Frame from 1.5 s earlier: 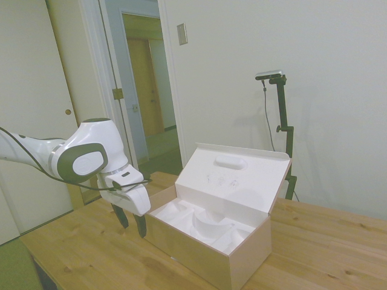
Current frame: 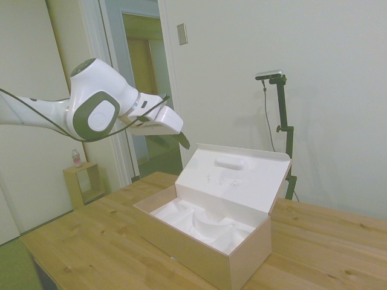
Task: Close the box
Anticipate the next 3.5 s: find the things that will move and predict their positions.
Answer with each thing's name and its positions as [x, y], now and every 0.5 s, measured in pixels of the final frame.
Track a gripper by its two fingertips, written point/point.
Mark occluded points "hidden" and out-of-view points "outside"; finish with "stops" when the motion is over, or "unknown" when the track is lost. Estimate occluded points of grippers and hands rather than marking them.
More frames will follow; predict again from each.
white hinged box lid: [232, 177] [232, 177] [232, 177] [232, 177] [232, 177] [232, 177] [228, 175] [223, 173]
gripper: [189, 146]/[171, 146] [196, 122]/[178, 123] [205, 100]/[188, 102] [222, 108]/[206, 109] [236, 131]/[220, 131] [237, 149]/[220, 147] [231, 144]/[214, 140] [201, 149]/[184, 143]

